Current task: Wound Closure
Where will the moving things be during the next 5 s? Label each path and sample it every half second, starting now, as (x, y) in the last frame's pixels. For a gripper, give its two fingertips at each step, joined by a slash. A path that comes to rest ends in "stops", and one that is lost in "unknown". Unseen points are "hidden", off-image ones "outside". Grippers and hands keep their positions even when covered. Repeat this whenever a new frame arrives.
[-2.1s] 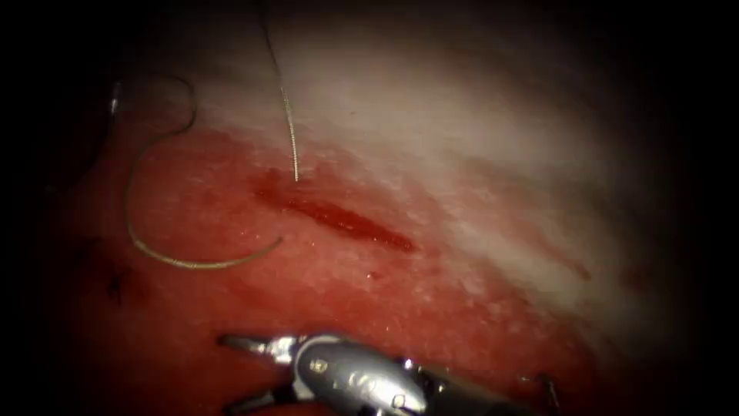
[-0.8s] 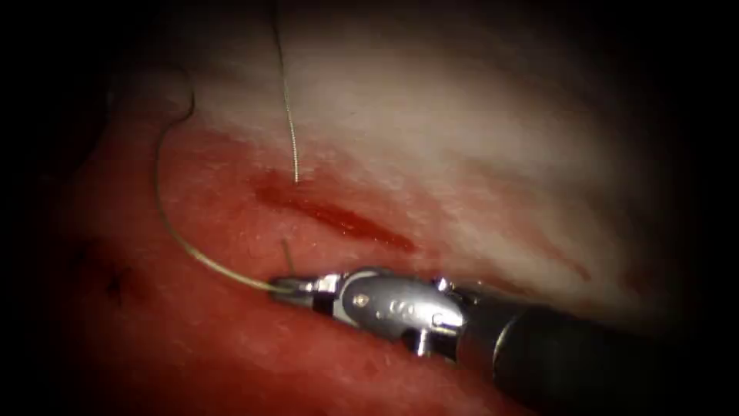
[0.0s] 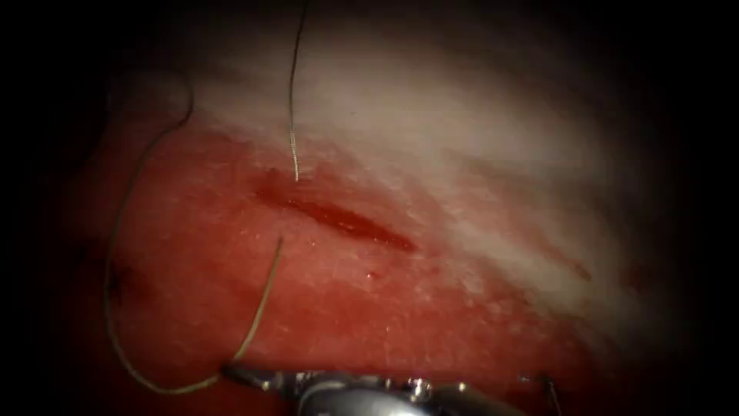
green suture thread: (202, 223) (202, 223) (200, 223) (200, 222) (200, 232) (199, 237) (198, 237) (197, 240) (203, 244) stops
curved suture needle: (95, 149) (97, 151) (97, 151) (97, 151) (98, 151) (100, 150) (104, 148) (105, 148) stops
left gripper: outside (67, 177)/(67, 185) (67, 176)/(67, 185) (67, 176)/(67, 185) (69, 175)/(69, 184) (72, 173)/(72, 182) (77, 170)/(77, 180) (78, 170)/(78, 179) (85, 166)/(83, 178) stops
right gripper: (223, 369)/(225, 414) (275, 228)/(273, 291) (251, 230)/(255, 288) (250, 309)/(250, 327) (222, 386)/(223, 389) (222, 359)/(226, 378) (244, 264)/(251, 314) (268, 268)/(268, 278) (272, 391)/(272, 393) (267, 344)/(275, 395) (269, 295)/(275, 334)

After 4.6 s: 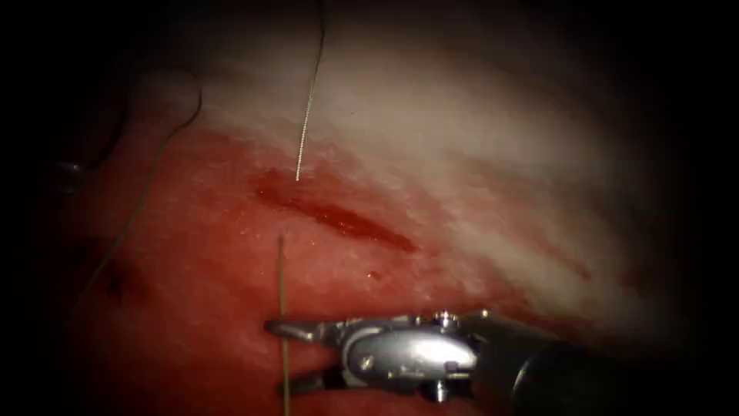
green suture thread: (206, 245) (204, 245) (203, 246) (203, 249) (204, 252) (206, 252) (207, 252) (207, 253) (206, 256) (212, 257) (219, 257)
right gripper: (266, 326)/(276, 389) (270, 287)/(275, 321) (273, 270)/(274, 281) (272, 342)/(277, 356) (271, 387)/(279, 403) (273, 324)/(277, 337) (274, 260)/(275, 271) (285, 311)/(285, 319) (298, 399)/(298, 400) (284, 324)/(286, 354) (268, 230)/(272, 287)

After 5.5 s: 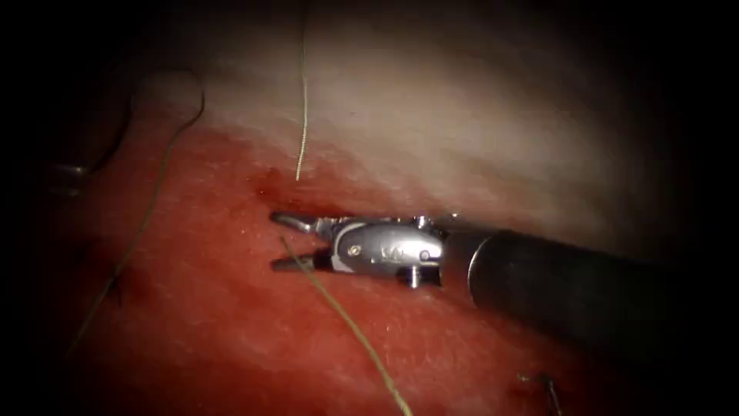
curved suture needle: (114, 148) (114, 148) (114, 148) (114, 148) (114, 148) (114, 148) (114, 148) (114, 147) (114, 147) (127, 119) (139, 100)
left gripper: (92, 169)/(90, 181) (94, 169)/(91, 181) (93, 169)/(91, 181) (93, 169)/(90, 181) (92, 169)/(90, 181) (92, 169)/(90, 181) (92, 168)/(90, 181) (91, 167)/(89, 180) (90, 167)/(88, 179) (105, 137)/(102, 151) (121, 113)/(118, 128)
right gripper: (270, 216)/(271, 266) (289, 320)/(289, 330) (279, 325)/(283, 355) (270, 330)/(277, 379) (269, 289)/(277, 349) (279, 231)/(284, 289) (273, 233)/(276, 282) (269, 265)/(271, 297) (265, 297)/(265, 311) (276, 285)/(285, 343) (291, 285)/(300, 344)

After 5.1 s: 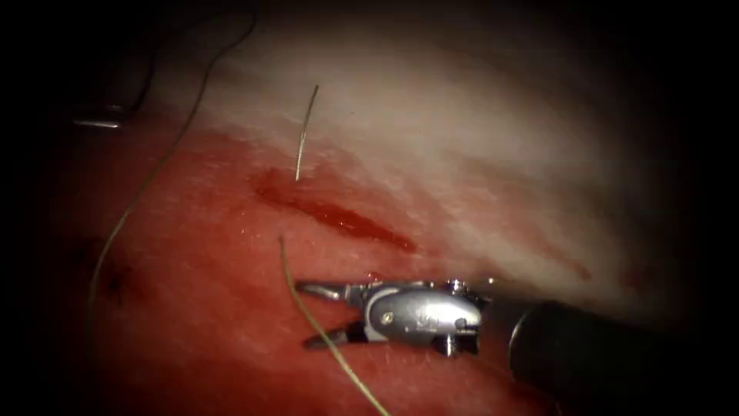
green suture thread: (231, 243) (236, 239) (247, 231) (242, 229) stops
curved suture needle: (141, 96) (155, 95) (186, 96) (190, 90) (187, 91) (185, 92) (184, 93) (179, 97) (172, 101) stops
left gripper: (125, 109)/(121, 124) (129, 107)/(120, 129) (131, 102)/(107, 159) (125, 100)/(110, 161) (125, 101)/(112, 163) (125, 102)/(114, 165) (125, 102)/(114, 165) (110, 112)/(102, 181) (91, 126)/(86, 201) (96, 151)/(93, 249) (164, 191)/(164, 317)
right gripper: (294, 285)/(304, 344) (308, 268)/(313, 328) (350, 189)/(341, 246) (340, 128)/(323, 154) (309, 124)/(301, 140) (278, 120)/(278, 126) (283, 140)/(282, 148) (294, 139)/(297, 162) (306, 133)/(314, 174) (410, 106)/(415, 155) (434, 116)/(436, 168)

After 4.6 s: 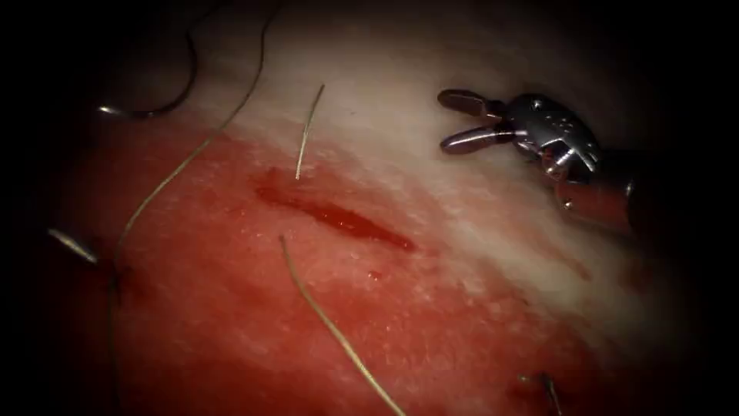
left gripper: (99, 156)/(97, 261) (180, 200)/(181, 330) (289, 278)/(276, 379) (357, 348)/(344, 399) (390, 366)/(373, 414) (424, 380)/(406, 414) (388, 367)/(377, 391) (351, 353)/(348, 367) (330, 345)/(327, 357) (323, 333)/(321, 346) (322, 327)/(319, 339)
right gripper: (438, 96)/(441, 147) (433, 121)/(434, 173) (431, 127)/(432, 180) (427, 132)/(428, 183) (426, 136)/(425, 187) (421, 139)/(420, 190) (382, 170)/(387, 226) (342, 201)/(353, 263) (287, 237)/(305, 299) (254, 252)/(279, 314) (237, 255)/(263, 316)

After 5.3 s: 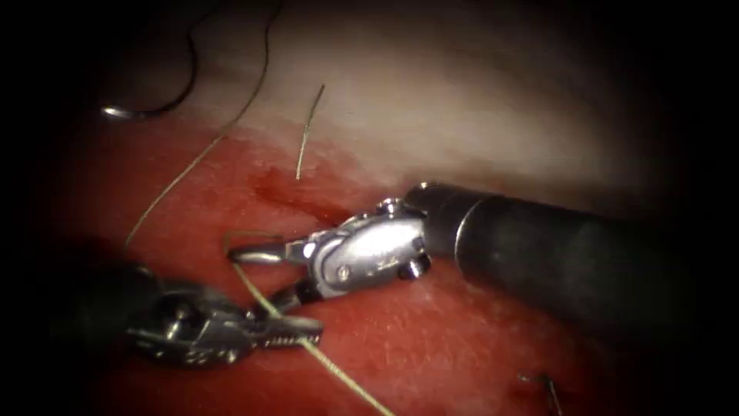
green suture thread: (232, 229) (232, 229) (234, 232) (249, 230) (263, 223) (274, 213) (283, 206) (283, 205) (281, 205) (266, 208) (229, 214)
left gripper: (322, 327)/(320, 339) (319, 324)/(317, 336) (314, 329)/(310, 344) (258, 280)/(239, 367) (270, 255)/(249, 358) (336, 256)/(323, 327) (393, 255)/(385, 301) (412, 249)/(401, 292) (427, 247)/(417, 279) (364, 259)/(362, 270) (221, 278)/(219, 289)
right gripper: (229, 254)/(254, 314) (221, 252)/(246, 312) (225, 291)/(235, 311) (245, 247)/(247, 259) (257, 198)/(257, 210) (261, 161)/(261, 172) (264, 131)/(263, 140) (262, 129)/(261, 138) (262, 128)/(261, 137) (272, 135)/(271, 144) (297, 151)/(296, 161)

